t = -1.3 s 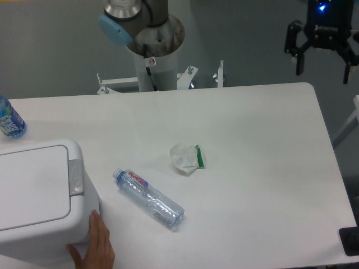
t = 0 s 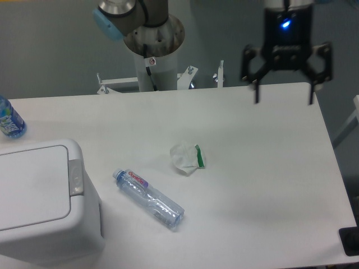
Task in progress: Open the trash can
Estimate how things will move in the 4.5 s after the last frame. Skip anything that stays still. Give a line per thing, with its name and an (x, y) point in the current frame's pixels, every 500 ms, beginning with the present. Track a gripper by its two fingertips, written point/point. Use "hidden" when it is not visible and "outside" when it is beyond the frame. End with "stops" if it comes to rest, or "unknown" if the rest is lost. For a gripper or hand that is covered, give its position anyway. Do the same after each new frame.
gripper: (311, 101)/(261, 101) (222, 141)/(174, 138) (167, 168)/(121, 164) (140, 183)/(95, 178) (131, 186)/(87, 181) (121, 188)/(77, 182) (122, 188)/(78, 182) (122, 188)/(78, 182) (197, 169)/(148, 173) (280, 131)/(233, 135)

